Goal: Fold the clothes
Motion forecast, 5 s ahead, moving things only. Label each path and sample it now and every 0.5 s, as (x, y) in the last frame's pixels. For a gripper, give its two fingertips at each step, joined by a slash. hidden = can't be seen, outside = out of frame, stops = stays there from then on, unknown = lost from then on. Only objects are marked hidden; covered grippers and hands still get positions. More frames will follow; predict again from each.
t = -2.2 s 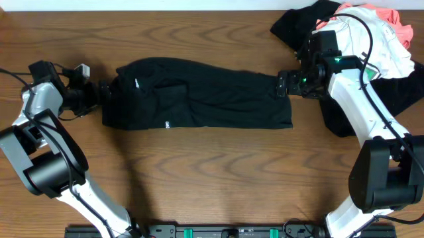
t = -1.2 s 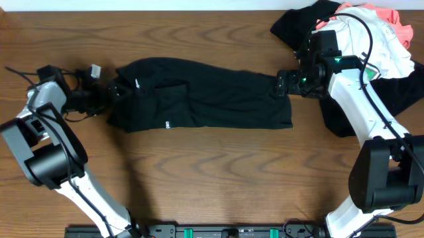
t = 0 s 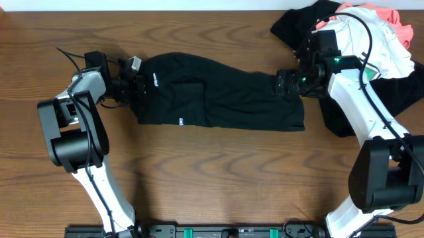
black polo shirt with white logo: (213, 93) (182, 95) (146, 98) (164, 100) (171, 99) (172, 98) stops
robot's left gripper: (156, 91)/(157, 91) (114, 91)/(115, 91) (81, 81)/(82, 81) (145, 74)/(146, 74) (179, 81)/(188, 82) (183, 64)/(216, 71) (174, 86)/(185, 86) (193, 100)/(193, 100) (223, 104)/(224, 104) (202, 75)/(203, 75) (207, 89)/(207, 89)

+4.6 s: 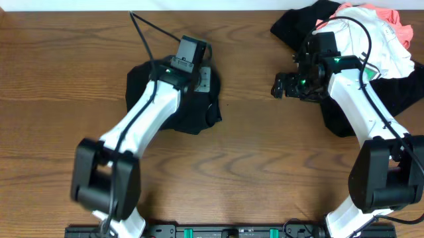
robot's left gripper: (198, 77)/(198, 77) (210, 85)/(211, 85) (221, 81)/(221, 81) (194, 100)/(194, 100) (202, 110)/(203, 110) (219, 115)/(220, 115) (194, 74)/(194, 74) (160, 78)/(161, 78) (142, 81)/(170, 84) (121, 86)/(147, 83) (128, 95)/(152, 90)

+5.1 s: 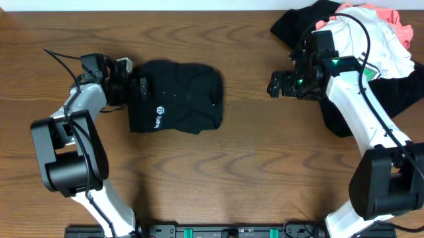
black polo shirt with white logo: (174, 97) (184, 99) (172, 88) (95, 63) (81, 63) (88, 61) (89, 62) stops
robot's left gripper: (132, 95)/(155, 90) (157, 98)/(162, 96) (142, 84)/(143, 83) (66, 76)/(66, 75) (58, 80)/(58, 79) (81, 76)/(81, 75) (87, 106)/(86, 80) (40, 67)/(42, 65) (69, 78)/(69, 77) (76, 92)/(77, 92) (83, 75)/(84, 75)

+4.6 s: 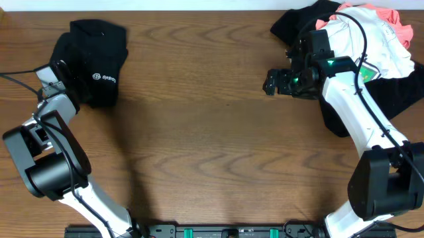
robot's left gripper: (76, 92)/(77, 91) (90, 81)/(90, 81) (101, 92)/(102, 92) (112, 90)/(112, 90) (75, 67)/(76, 67) (64, 88)/(65, 88) (62, 97)/(63, 97) (57, 92)/(58, 92) (92, 98)/(93, 98) (102, 102)/(102, 101) (120, 89)/(121, 88)
robot's right gripper: (265, 86)/(294, 90) (265, 86)/(294, 91) (264, 87)/(293, 91) (264, 87)/(292, 91) (264, 87)/(289, 91) (224, 87)/(243, 82) (226, 90)/(247, 83) (225, 90)/(248, 83) (224, 90)/(249, 83) (239, 92)/(257, 88) (291, 92)/(291, 92)

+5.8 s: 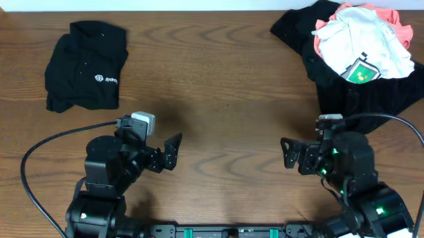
robot's left gripper: (149, 126)/(181, 135) (142, 130)/(175, 137) (123, 139)/(157, 142) (126, 141)/(159, 144) stops
robot's right gripper: (283, 139)/(316, 139) (284, 146)/(317, 148) (284, 147)/(317, 148) (284, 147)/(317, 148) (284, 147)/(317, 148) (284, 147)/(317, 148) (295, 154)/(329, 151) stops

